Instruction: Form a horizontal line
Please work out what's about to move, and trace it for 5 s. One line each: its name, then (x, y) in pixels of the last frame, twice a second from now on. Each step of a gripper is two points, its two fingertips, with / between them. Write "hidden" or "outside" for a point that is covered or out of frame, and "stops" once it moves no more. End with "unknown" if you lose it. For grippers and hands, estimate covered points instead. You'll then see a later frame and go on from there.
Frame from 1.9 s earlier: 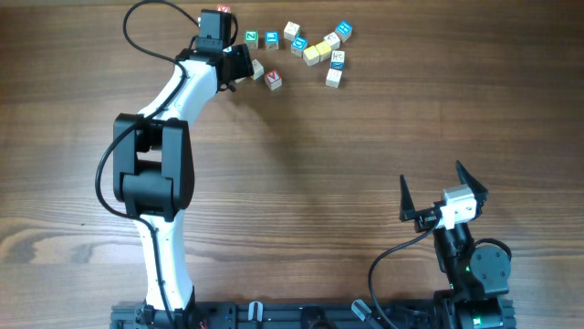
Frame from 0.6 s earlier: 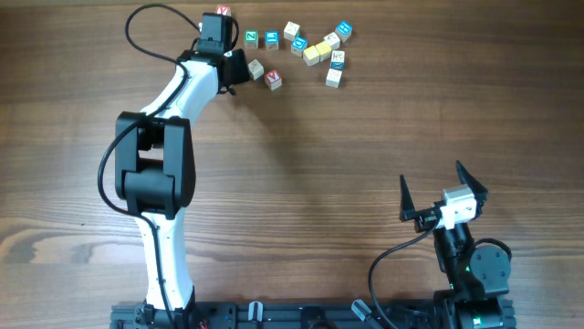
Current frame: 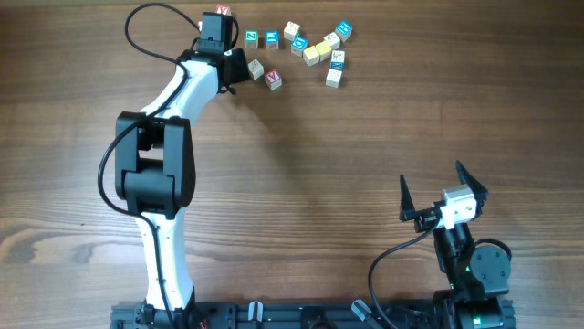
red letter I block: hidden hidden hidden hidden (251, 128) hidden hidden (250, 148) (249, 152) stops
robot's left gripper: (227, 71)/(242, 67) (229, 75)/(240, 72) (227, 86)/(234, 84) (225, 116)/(233, 114) (252, 138)/(260, 137) (246, 143)/(254, 141) stops

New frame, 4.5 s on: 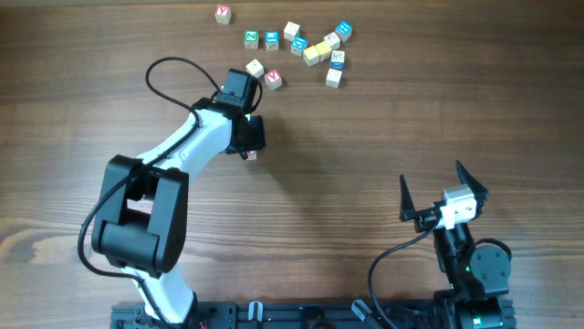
red letter V block: (273, 80) (273, 80) (273, 80) (273, 80) (273, 80) (273, 80) (273, 80) hidden hidden (258, 93) (220, 122)
robot's left gripper: (243, 142)/(256, 140) (246, 142)/(254, 141) (249, 143)/(257, 142) (247, 144)/(259, 143) (250, 144)/(257, 143) (236, 103)/(250, 101) (247, 59)/(276, 55) (265, 80)/(286, 75) (264, 80)/(283, 77) (258, 77)/(267, 76) (204, 125)/(216, 123)

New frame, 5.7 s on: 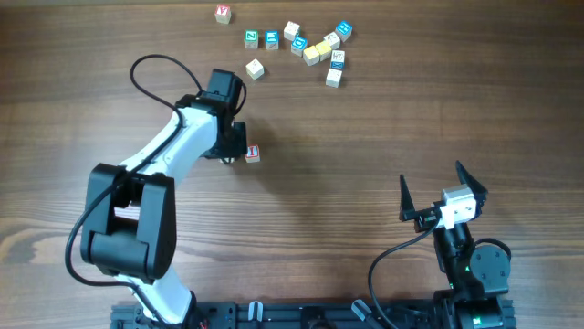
red letter V block: (227, 154) (236, 155) (237, 156) (237, 156) (236, 156) (240, 157) (245, 157) stops
robot's left gripper: (224, 150)/(233, 150) (232, 154)/(241, 153) (232, 151)/(244, 150) (230, 139)/(244, 138) (222, 155)/(222, 155) (228, 155)/(228, 155) (237, 153)/(237, 153) (246, 117)/(246, 117) (260, 125)/(260, 125) (262, 131)/(262, 131) (260, 136)/(260, 136)

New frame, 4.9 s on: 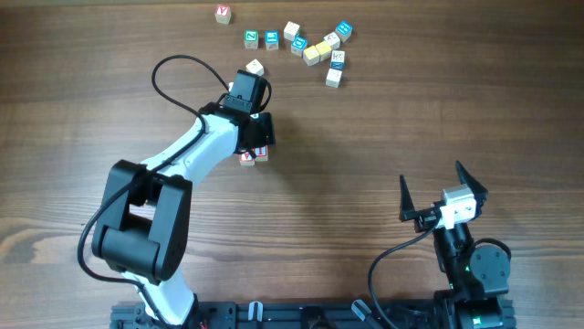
robot's left gripper: (260, 135)/(260, 135) (259, 139)/(259, 139) (258, 140)/(258, 140) (263, 139)/(263, 139) (262, 140)/(262, 140) (270, 141)/(270, 141) (268, 136)/(268, 136) (233, 163)/(233, 163) (242, 172)/(242, 172) (248, 172)/(248, 172) (248, 172)/(248, 172)

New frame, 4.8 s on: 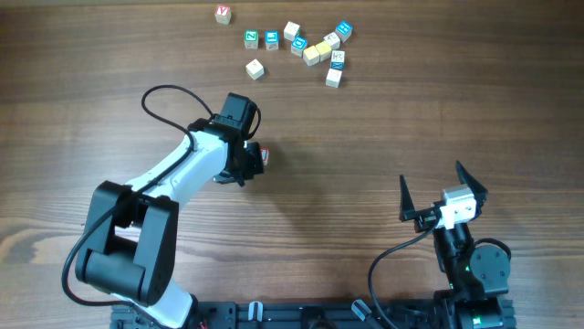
robot's left gripper: (248, 172)/(248, 172) (248, 171)/(248, 171) (248, 168)/(248, 168) (227, 158)/(256, 153) (231, 150)/(270, 148) (240, 153)/(272, 152) (245, 154)/(267, 152) (238, 143)/(275, 138) (150, 147)/(182, 123) (106, 172)/(131, 139) (106, 172)/(131, 139)

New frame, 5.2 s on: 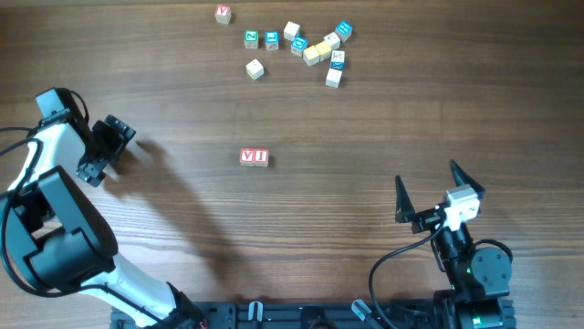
white wooden block: (334, 78) (334, 78) (334, 78) (334, 78) (334, 78) (334, 78) hidden hidden (334, 80) (312, 112) (296, 137)
robot's right gripper: (399, 176)/(448, 161) (410, 140)/(462, 125) (380, 24)/(427, 27) (364, 43)/(385, 45) (308, 42)/(336, 38) (316, 76)/(355, 78) (325, 78)/(343, 82) (326, 74)/(341, 77) (329, 71)/(340, 72) (303, 123)/(314, 123) (288, 144)/(299, 144)

